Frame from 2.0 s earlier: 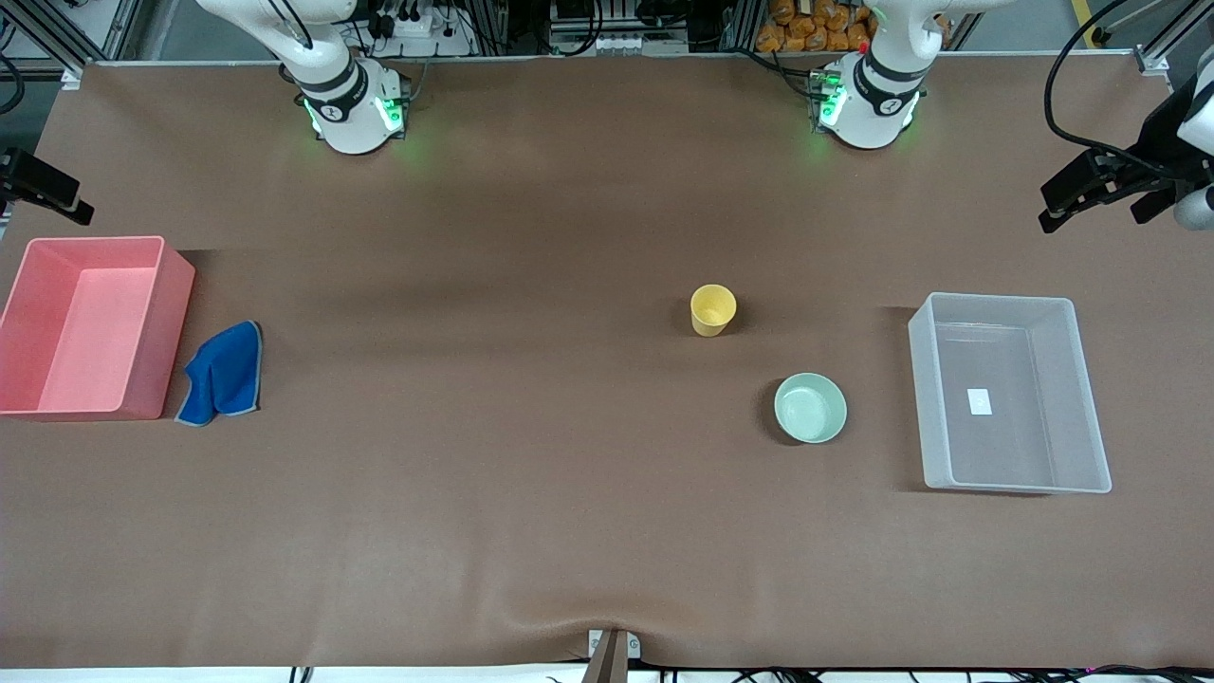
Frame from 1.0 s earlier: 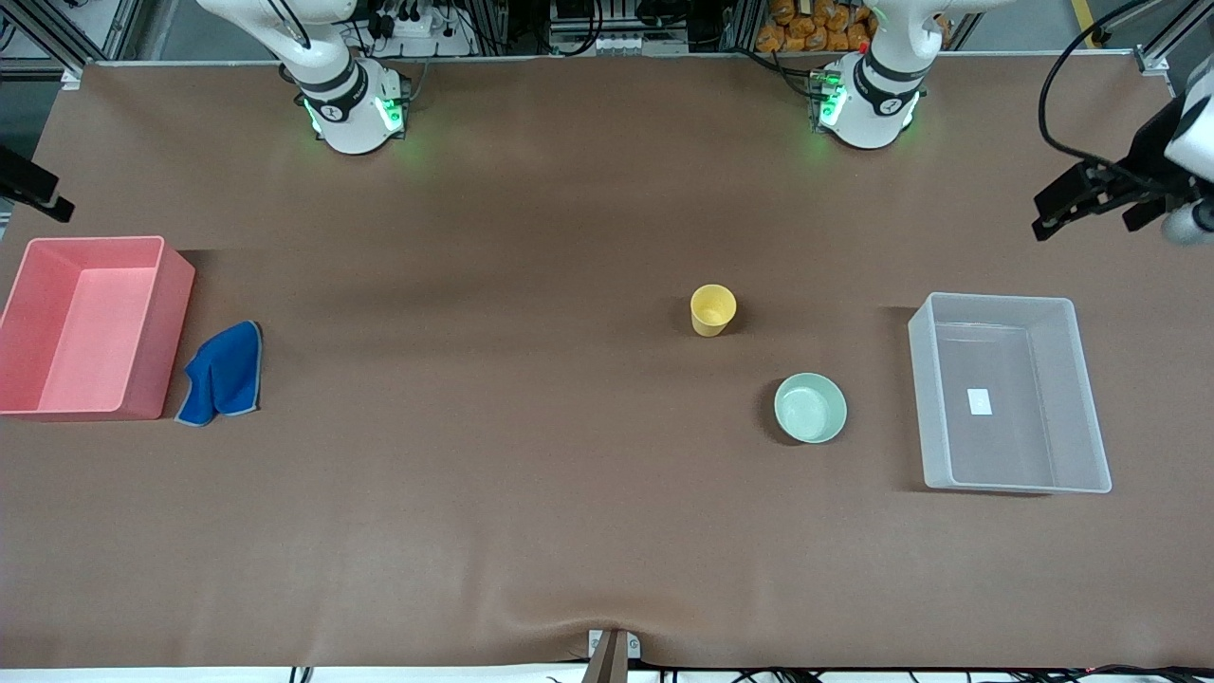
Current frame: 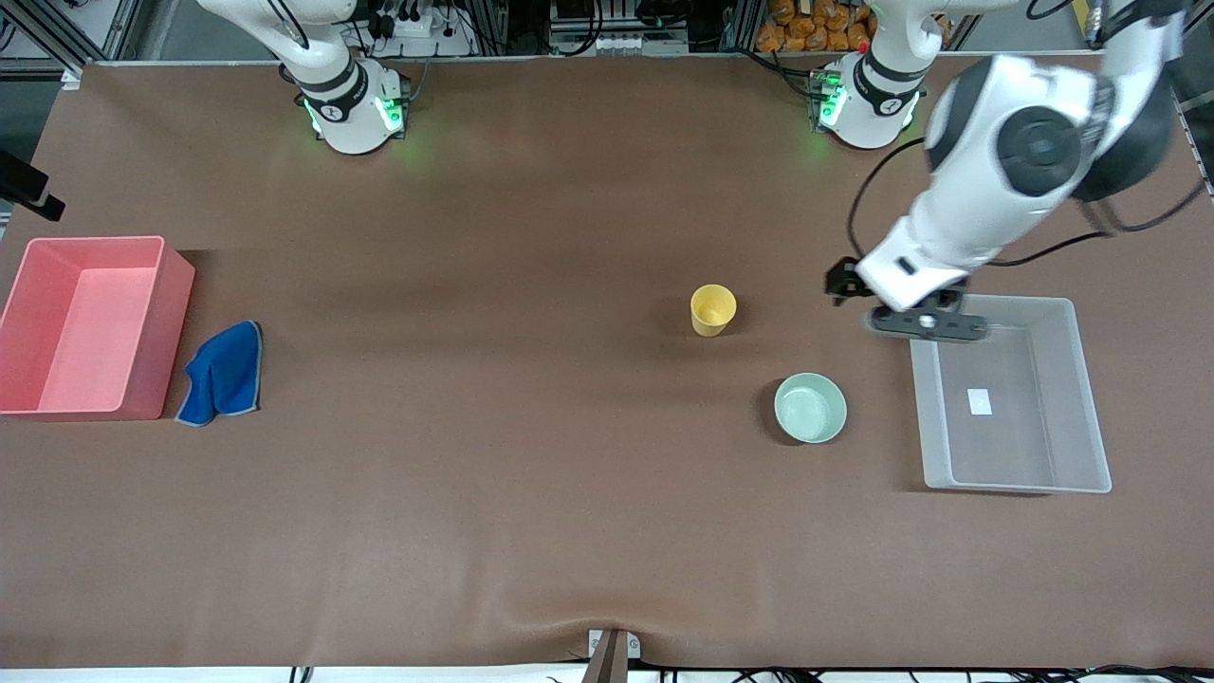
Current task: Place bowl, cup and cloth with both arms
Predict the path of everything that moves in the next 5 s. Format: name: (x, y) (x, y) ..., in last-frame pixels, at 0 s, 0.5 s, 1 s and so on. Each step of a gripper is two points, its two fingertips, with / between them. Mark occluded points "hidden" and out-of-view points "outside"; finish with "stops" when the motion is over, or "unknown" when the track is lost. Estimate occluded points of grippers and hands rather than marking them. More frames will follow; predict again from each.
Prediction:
yellow cup: (711, 309) (711, 309) (711, 309) (718, 312) (739, 322) (880, 328) (976, 343) (988, 347) (974, 347) (962, 347) (962, 347)
robot's left gripper: (836, 300)/(900, 307) (753, 287)/(808, 294) (718, 301)/(764, 306) (714, 300)/(740, 302) (736, 317)/(737, 317) (902, 330)/(904, 330) (1028, 343)/(1029, 343) (990, 361)/(991, 362) (973, 351)/(984, 355) (1010, 356)/(1063, 372) (957, 365)/(1016, 368)
robot's right gripper: outside/(58, 213) outside/(50, 213) outside/(45, 212) outside/(40, 210) outside/(41, 210) outside/(64, 230) (53, 310)/(124, 317) (114, 397)/(185, 398) (127, 411)/(192, 412) (174, 379)/(228, 385) (184, 364)/(235, 371)

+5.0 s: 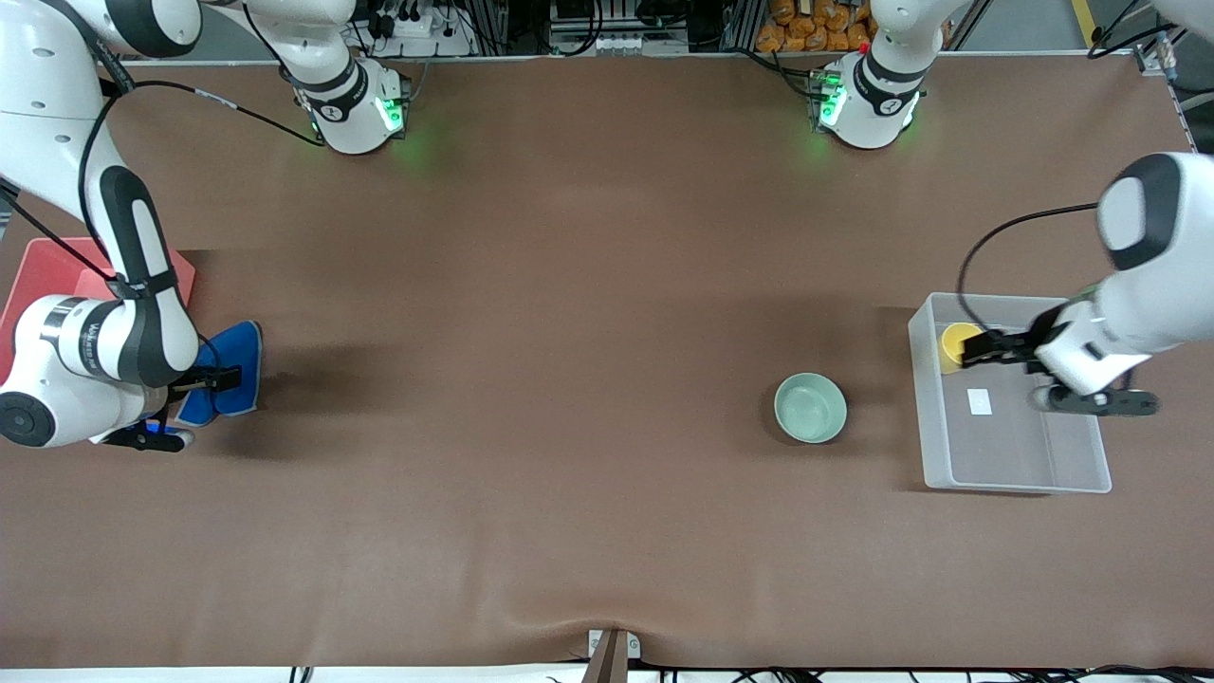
mint green bowl: (810, 408) (810, 408) (810, 408) (808, 407) (836, 415) (920, 418) (984, 407) stops
blue cloth: (222, 374) (223, 378) (225, 390) (204, 405) (157, 393) (83, 345) (24, 270) (6, 235) (18, 283) (56, 317) (95, 331)
robot's left gripper: (965, 364)/(1025, 368) (846, 391)/(901, 380) (826, 399)/(870, 388) (830, 397)/(837, 395) (860, 412)/(862, 412) (951, 423)/(953, 423) (1041, 414)/(1043, 414) (1015, 417)/(1018, 418) (1028, 425)/(1069, 436) (1019, 399)/(1087, 403) (966, 373)/(1037, 371)
robot's right gripper: (185, 364)/(236, 370) (203, 377)/(219, 380) (210, 389)/(212, 389) (184, 410)/(187, 410) (130, 399)/(133, 399) (59, 348)/(63, 348) outside outside outside (27, 323)/(29, 323) (52, 326)/(62, 327)

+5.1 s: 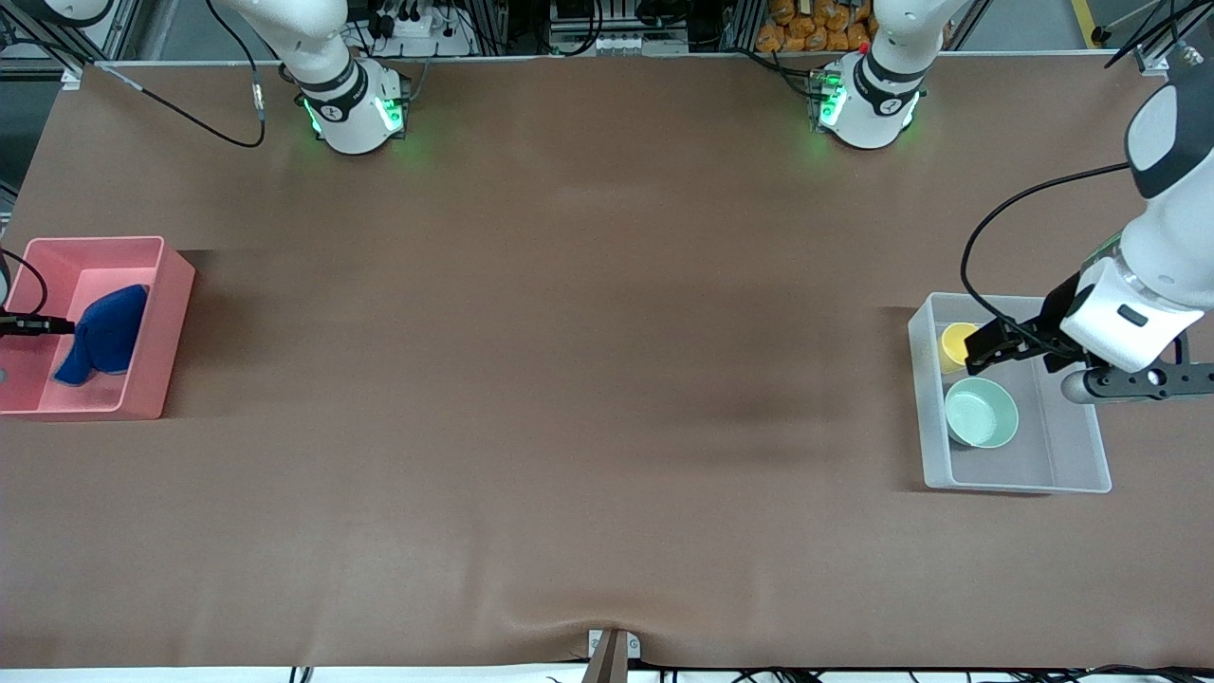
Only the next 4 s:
robot's left gripper: (973, 368)/(1045, 365) (1003, 343)/(1082, 338) (1020, 303)/(1103, 292) (1030, 281)/(1113, 272) (1047, 257)/(1132, 251) (1046, 251)/(1131, 245) (1046, 244)/(1132, 239) stops
robot's right gripper: (46, 326)/(67, 327) (22, 325)/(76, 327) (24, 326)/(79, 328) (17, 339)/(77, 341) (27, 334)/(88, 336) (47, 356)/(113, 352) (96, 309)/(168, 304) (41, 229)/(122, 230) (40, 223)/(118, 226)

